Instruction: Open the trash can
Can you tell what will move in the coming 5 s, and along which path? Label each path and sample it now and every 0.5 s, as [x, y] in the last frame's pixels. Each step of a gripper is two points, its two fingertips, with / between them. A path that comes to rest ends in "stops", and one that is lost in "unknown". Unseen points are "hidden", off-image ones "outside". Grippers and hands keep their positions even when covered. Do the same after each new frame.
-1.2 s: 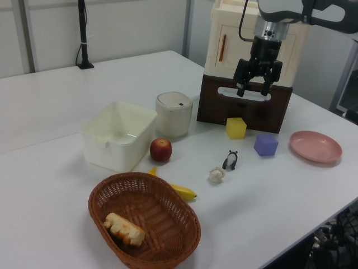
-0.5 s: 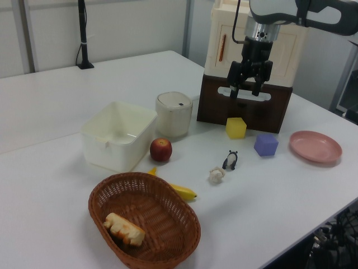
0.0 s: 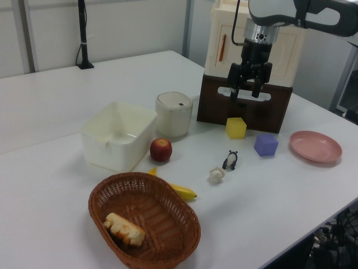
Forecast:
gripper: [254, 98]/[233, 101] [253, 101]/[233, 104] [249, 104]/[229, 108] [254, 102]/[233, 107] [259, 98]/[239, 104] [243, 95]/[240, 96] [227, 97]/[227, 97] [211, 98]/[211, 98] [195, 94]/[195, 94] [182, 91]/[182, 91] [180, 102]/[180, 102]

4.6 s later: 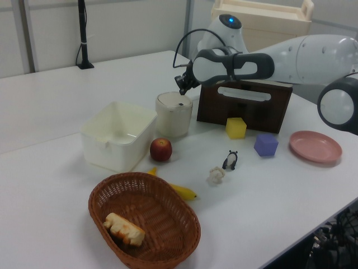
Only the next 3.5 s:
white trash can lid: [174, 100] [174, 100] [174, 100] [174, 100] [172, 89] [169, 83] stops
gripper: [182, 93]/[182, 93] [179, 104]/[179, 104] [179, 103]/[179, 103] [179, 104]/[179, 104] [179, 88]/[179, 88] [195, 82]/[194, 82] [238, 99]/[227, 103] [255, 88]/[232, 91]

